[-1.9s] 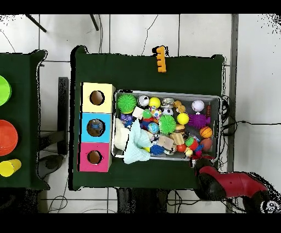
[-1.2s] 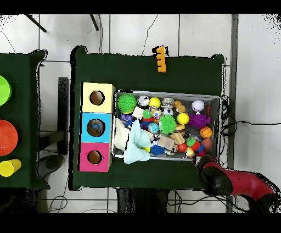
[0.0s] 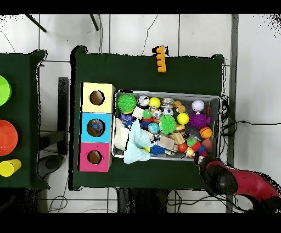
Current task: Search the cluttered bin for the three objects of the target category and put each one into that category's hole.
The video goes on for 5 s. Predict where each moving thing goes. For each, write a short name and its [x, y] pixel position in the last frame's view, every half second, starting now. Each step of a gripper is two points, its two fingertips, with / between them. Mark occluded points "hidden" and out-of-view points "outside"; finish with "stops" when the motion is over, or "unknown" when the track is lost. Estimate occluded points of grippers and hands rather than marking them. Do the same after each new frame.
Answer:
multicoloured caterpillar toy: [198, 147] [204, 151] [210, 152] [211, 153] [201, 150] [188, 145] [181, 145] [179, 147] [181, 148] [186, 150] [189, 151]
yellow plush toy: [190, 153] [193, 153] [195, 153] [196, 153] [195, 152] [195, 152] [196, 151] stops
gripper: [202, 153]/[202, 154] [208, 157]/[208, 157] [218, 158]/[218, 158] [217, 158]/[217, 158] [207, 155]/[207, 155] [194, 150]/[194, 150] [181, 150]/[181, 150] [177, 154]/[177, 154] [180, 155]/[180, 155] [185, 154]/[185, 154] [199, 159]/[199, 159]

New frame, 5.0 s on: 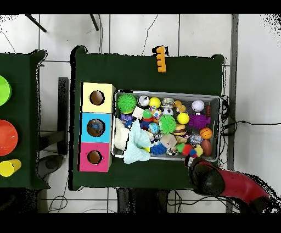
multicoloured caterpillar toy: [188, 151] [196, 155] [200, 157] [200, 158] [200, 159] [199, 164] [196, 167] [191, 165] [190, 165] [197, 165] [205, 166]
gripper: [194, 157]/[194, 157] [205, 163]/[205, 163] [206, 163]/[206, 163] [205, 164]/[205, 164] [205, 165]/[205, 165] [202, 166]/[202, 166] [196, 167]/[196, 167] [193, 167]/[193, 167] [195, 168]/[195, 168] [199, 169]/[199, 169] [209, 171]/[210, 171]

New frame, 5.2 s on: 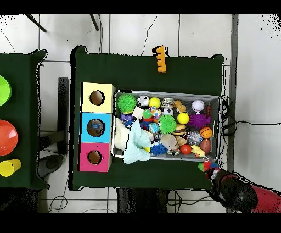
gripper: [215, 169]/[215, 169] [211, 166]/[219, 169] [212, 160]/[220, 163] [214, 157]/[222, 160] [216, 155]/[224, 159] [217, 154]/[224, 157] [221, 158]/[229, 162] [227, 161]/[234, 165] [224, 159]/[231, 163] [213, 154]/[221, 158] [206, 151]/[213, 154]

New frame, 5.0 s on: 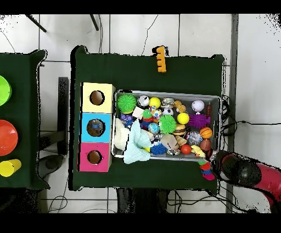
gripper: [207, 151]/[214, 155] [203, 149]/[211, 152] [207, 150]/[214, 153] [213, 158]/[220, 161] [214, 164]/[221, 167] [211, 162]/[219, 166] [212, 160]/[220, 164] [216, 154]/[223, 157] [219, 143]/[227, 147] [235, 142]/[243, 146] [237, 145]/[245, 149]

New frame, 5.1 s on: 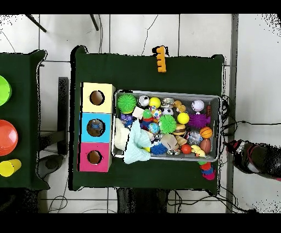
gripper: [233, 144]/[241, 148] [210, 136]/[218, 139] [188, 131]/[197, 133] [187, 128]/[195, 130] [191, 129]/[199, 131] [190, 129]/[197, 131] [189, 130]/[197, 132] [190, 130]/[198, 132] [197, 132]/[205, 135] [212, 136]/[220, 139] [215, 135]/[222, 139]

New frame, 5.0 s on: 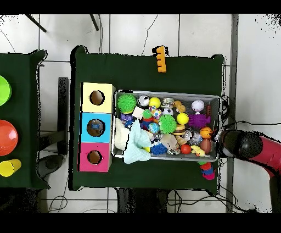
gripper: [215, 135]/[222, 139] [210, 134]/[218, 137] [206, 131]/[213, 135] [205, 131]/[213, 135] [204, 132]/[211, 135] [196, 128]/[204, 131] [189, 124]/[197, 126] [190, 125]/[197, 128] [193, 132]/[201, 135] [194, 131]/[201, 134] [194, 129]/[195, 129]

